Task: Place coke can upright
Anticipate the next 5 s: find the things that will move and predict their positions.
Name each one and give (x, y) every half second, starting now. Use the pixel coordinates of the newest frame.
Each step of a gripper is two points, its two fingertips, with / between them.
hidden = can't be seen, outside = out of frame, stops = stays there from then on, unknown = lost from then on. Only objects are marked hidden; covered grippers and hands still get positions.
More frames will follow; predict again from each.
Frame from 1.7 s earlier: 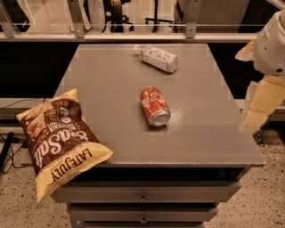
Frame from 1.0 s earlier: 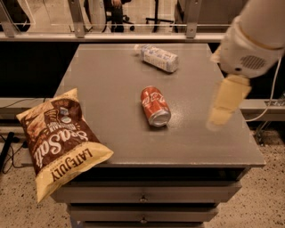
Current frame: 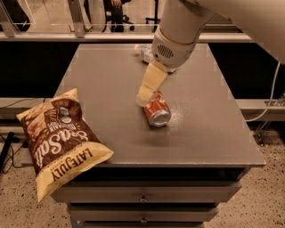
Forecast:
red coke can: (155, 106) (155, 106) (155, 106) (155, 106) (155, 106) (155, 106) (158, 107) (161, 107) (163, 106) (163, 95) (163, 83)
robot gripper: (141, 104)/(170, 53) (139, 103)/(175, 56) (138, 99)/(184, 67) (136, 95)/(191, 80) (131, 93)/(189, 90) (128, 97)/(185, 96) (132, 102)/(183, 99) (139, 105)/(181, 100) (149, 103)/(176, 98) (146, 90)/(175, 85) (142, 76)/(173, 71)

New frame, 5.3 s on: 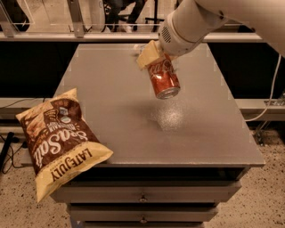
red coke can: (163, 75) (164, 72) (167, 59) (171, 56) (176, 53) (173, 62) (171, 71) (173, 82) (174, 87) (175, 92) (178, 95)
robot gripper: (140, 67)/(172, 62) (140, 62)/(170, 57) (143, 46)/(164, 38) (149, 45)/(166, 35) (155, 45)/(168, 32) (155, 55)/(163, 40) (155, 64)/(159, 48) (159, 77)/(163, 58) (162, 84)/(164, 64) (166, 92)/(169, 68) (173, 102)/(177, 67)

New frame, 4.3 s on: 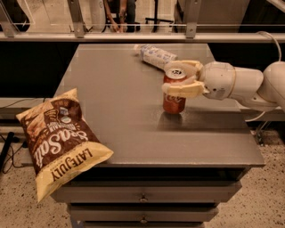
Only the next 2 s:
red coke can: (175, 91) (177, 94) (180, 97) (181, 99) (181, 99)
robot gripper: (164, 88)/(166, 68) (171, 98)/(175, 68) (177, 109)/(183, 67) (189, 113)/(196, 62) (212, 105)/(217, 48)

